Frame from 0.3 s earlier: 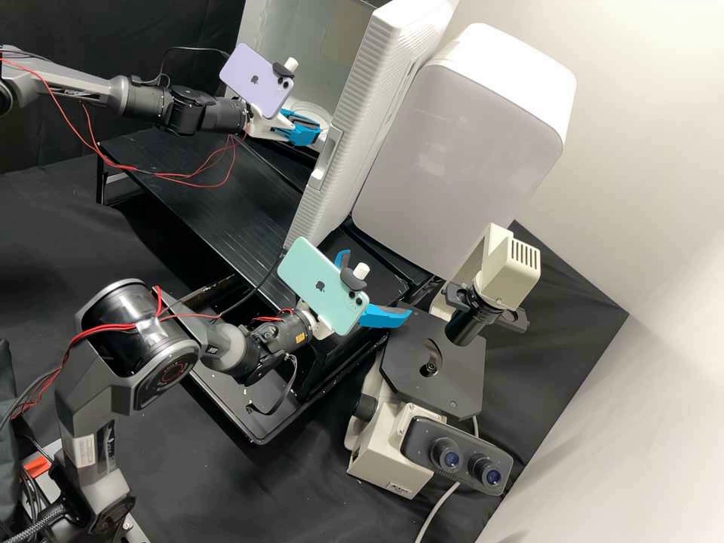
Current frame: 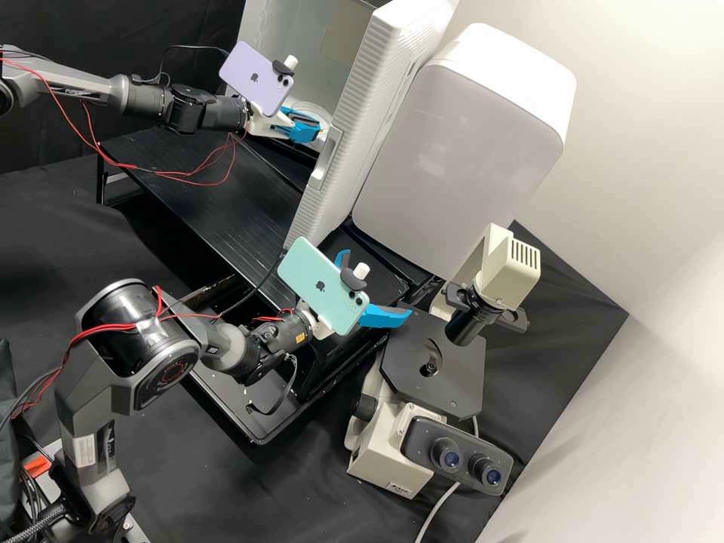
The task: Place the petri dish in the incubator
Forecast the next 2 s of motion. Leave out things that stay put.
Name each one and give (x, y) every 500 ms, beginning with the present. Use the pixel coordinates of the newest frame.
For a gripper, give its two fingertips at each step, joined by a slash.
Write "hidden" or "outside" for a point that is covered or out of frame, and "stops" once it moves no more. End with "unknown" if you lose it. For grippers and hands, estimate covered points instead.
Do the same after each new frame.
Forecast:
robot's left gripper: (322, 136)/(299, 118) (326, 134)/(303, 117) (332, 128)/(308, 109) (326, 159)/(277, 109) (283, 182)/(253, 108)

